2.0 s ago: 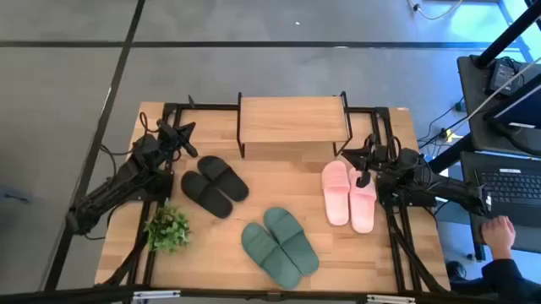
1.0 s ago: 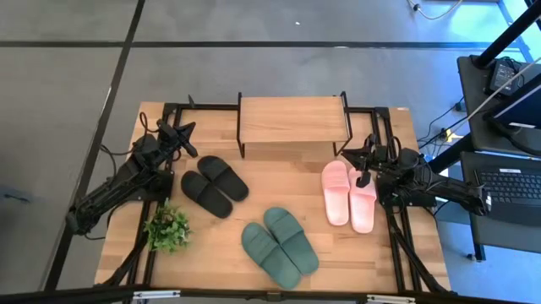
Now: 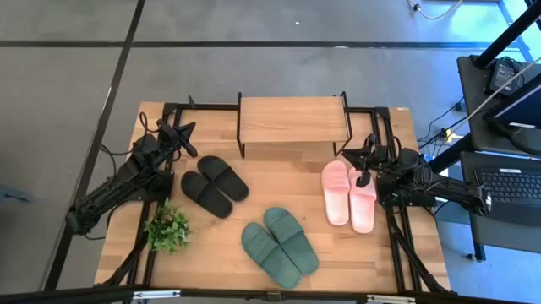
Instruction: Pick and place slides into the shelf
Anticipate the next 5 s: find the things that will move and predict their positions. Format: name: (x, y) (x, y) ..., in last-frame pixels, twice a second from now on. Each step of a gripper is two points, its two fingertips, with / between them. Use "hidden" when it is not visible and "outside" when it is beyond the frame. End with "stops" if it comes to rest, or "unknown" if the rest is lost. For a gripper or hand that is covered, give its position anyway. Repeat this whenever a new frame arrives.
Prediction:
robot's right gripper: (342, 153)/(342, 151) (344, 150)/(345, 148) (349, 143)/(351, 135) (354, 136)/(360, 125) (342, 144)/(346, 131) (354, 175)/(354, 166) (360, 194)/(361, 187) (359, 200)/(360, 194) (358, 193)/(360, 187) (356, 189)/(358, 183) (356, 180)/(357, 178)

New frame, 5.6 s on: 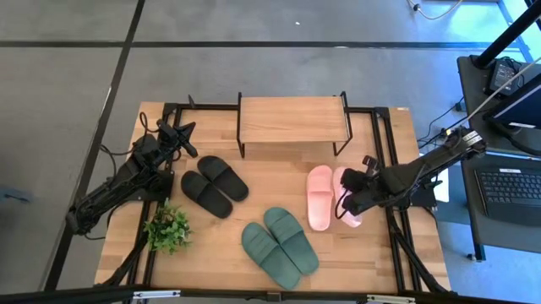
pink slide: (347, 197) (337, 137) (334, 128) (331, 119) (328, 113) (331, 114) (333, 115) stops
robot's right gripper: (349, 181)/(349, 181) (341, 122)/(341, 122) (335, 101)/(335, 101) (328, 104)/(328, 104) (328, 100)/(328, 100) (332, 105)/(332, 103) (331, 107)/(332, 98) (332, 111)/(334, 102) (317, 177)/(317, 168) (320, 192)/(321, 183) (325, 195)/(326, 186)

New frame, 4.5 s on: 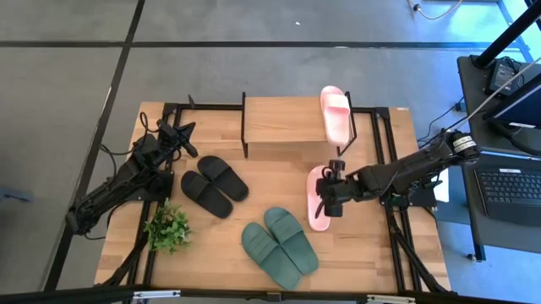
pink slide: (320, 198) (320, 198) (320, 195) (320, 193) (314, 167) (308, 135) (306, 120) (309, 116) stops
robot's right gripper: (320, 192)/(321, 183) (325, 195)/(326, 186) (323, 188)/(324, 180) (320, 184)/(320, 176) (318, 183)/(318, 183) (303, 140)/(303, 140) (310, 95)/(310, 95) (310, 96)/(310, 95) (311, 99)/(311, 98) (311, 102)/(313, 96) (311, 105)/(315, 93)

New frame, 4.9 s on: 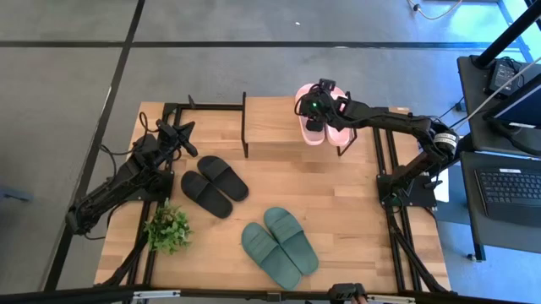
green slide: (291, 240) (291, 240) (291, 240) (291, 240) (291, 240) (291, 240) (291, 240) (291, 240) (291, 240) (290, 236) (305, 216)
robot's right gripper: (311, 105)/(314, 93) (313, 106)/(316, 96) (313, 106)/(315, 97) (313, 105)/(316, 95) (310, 110)/(315, 98) (311, 117)/(316, 104) (300, 170)/(296, 156) (303, 222)/(297, 208) (296, 237)/(291, 223) (290, 227)/(288, 214) (289, 222)/(288, 217)

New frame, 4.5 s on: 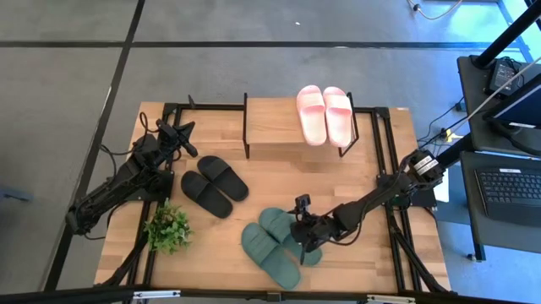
green slide: (290, 236) (305, 216) (319, 197) (329, 184) (330, 181) (331, 178) stops
robot's right gripper: (290, 227)/(288, 214) (289, 222)/(288, 217) (309, 190)/(309, 190) (343, 171)/(343, 171) (343, 168)/(343, 168) (340, 164)/(340, 163) (335, 169)/(342, 164) (335, 170)/(344, 164) (332, 185)/(339, 176) (345, 190)/(349, 179) (342, 218)/(341, 207)

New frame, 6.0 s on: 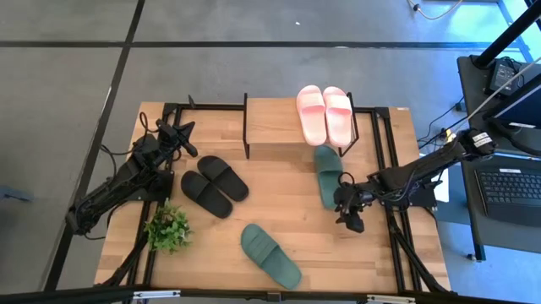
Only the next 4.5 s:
green slide: (329, 177) (328, 170) (328, 163) (327, 156) (326, 149) (326, 142) stops
robot's right gripper: (336, 223)/(335, 213) (336, 222)/(334, 213) (329, 209)/(330, 199) (326, 194)/(329, 185) (326, 183)/(330, 174) (325, 177)/(329, 168) (316, 192)/(315, 182) (306, 210)/(302, 199) (281, 233)/(275, 222) (274, 258)/(267, 247)

